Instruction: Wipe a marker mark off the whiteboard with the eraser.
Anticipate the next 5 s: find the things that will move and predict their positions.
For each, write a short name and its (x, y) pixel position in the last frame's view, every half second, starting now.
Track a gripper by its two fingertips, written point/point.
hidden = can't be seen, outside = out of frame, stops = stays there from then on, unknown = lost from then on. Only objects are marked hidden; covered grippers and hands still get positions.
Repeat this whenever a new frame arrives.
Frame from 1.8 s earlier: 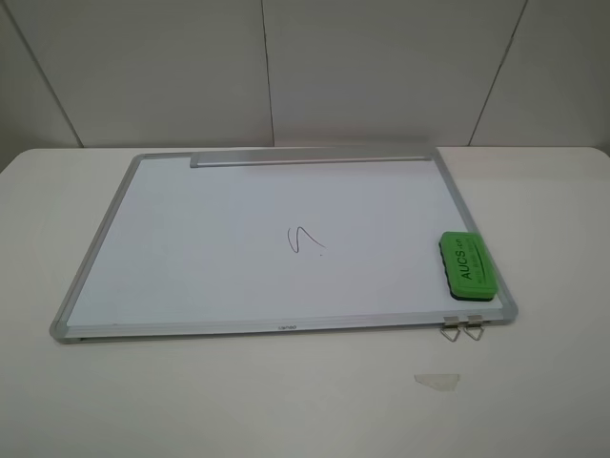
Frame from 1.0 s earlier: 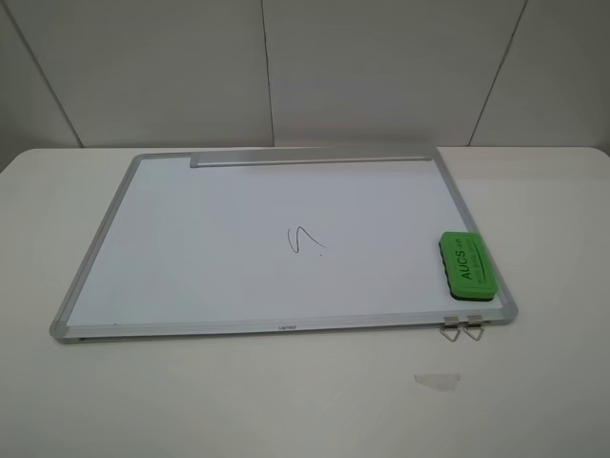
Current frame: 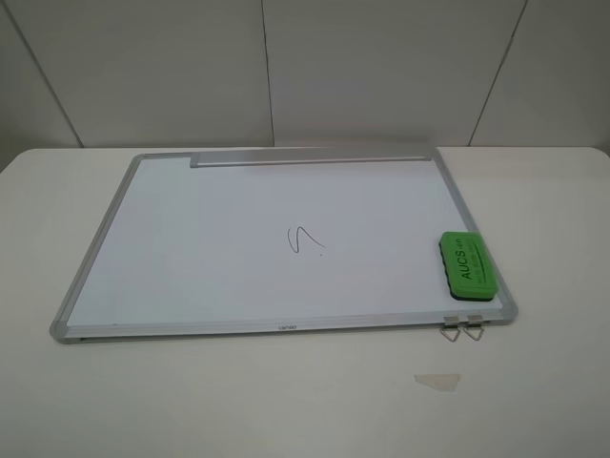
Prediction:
green whiteboard eraser: (468, 266) (468, 266) (468, 266) (468, 266) (468, 266) (468, 266) (468, 266) (469, 266) (475, 268) (480, 269) (425, 260)
black robot gripper: outside outside (585, 267)/(608, 284) (546, 259)/(608, 272) (508, 237)/(579, 248) (471, 240)/(537, 245) (438, 251)/(498, 252) (435, 261)/(493, 263) (444, 264)/(496, 262) (453, 266)/(500, 261) (400, 261)/(441, 250)

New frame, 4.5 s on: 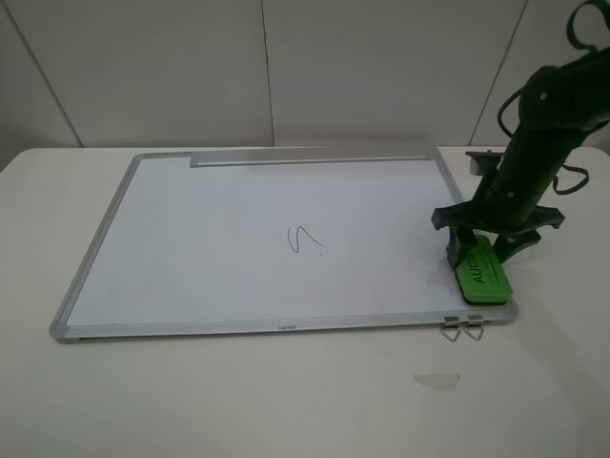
green whiteboard eraser: (480, 269) (423, 259) (365, 250) (307, 240) (307, 239) (308, 238) (349, 217) (298, 243) (265, 264) (316, 224) (267, 241)
black robot gripper: (454, 266)/(500, 261) (398, 261)/(438, 249) (342, 255)/(376, 237) (286, 249)/(314, 225) (286, 249)/(313, 224) (287, 250)/(315, 224) (327, 226)/(357, 203) (275, 253)/(306, 227) (241, 276)/(271, 247) (294, 232)/(324, 209) (245, 251)/(274, 226)

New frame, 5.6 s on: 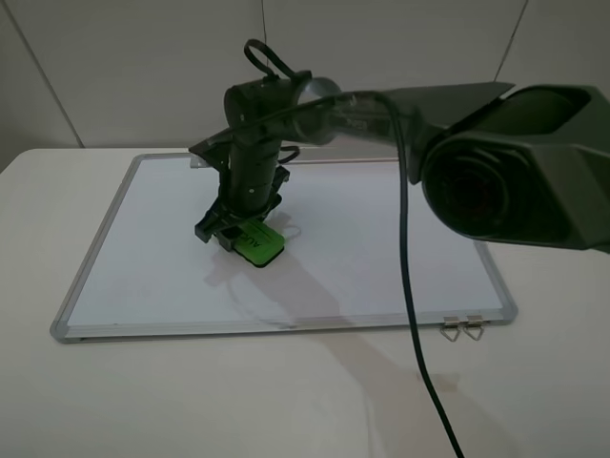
green whiteboard eraser: (251, 239) (279, 219) (275, 217) (244, 230) (280, 220) (314, 229) (391, 188) (461, 215) (471, 269) (468, 275) (468, 275)
black robot gripper: (227, 248)/(258, 223) (255, 227)/(287, 205) (251, 224)/(284, 203) (221, 236)/(254, 215) (257, 225)/(291, 205) (291, 236)/(326, 216) (364, 193)/(404, 178) (432, 215)/(478, 209) (441, 264)/(493, 263) (439, 265)/(498, 269) (494, 289)/(566, 283)

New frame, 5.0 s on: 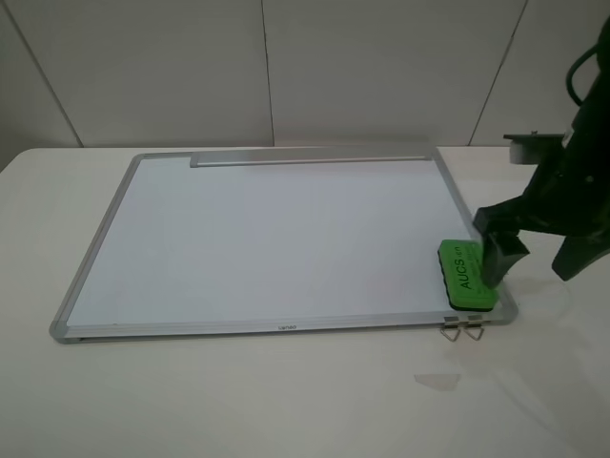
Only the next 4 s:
black robot gripper: (489, 284)/(562, 278) (558, 348)/(608, 339) (597, 342)/(608, 335) outside outside outside outside outside outside

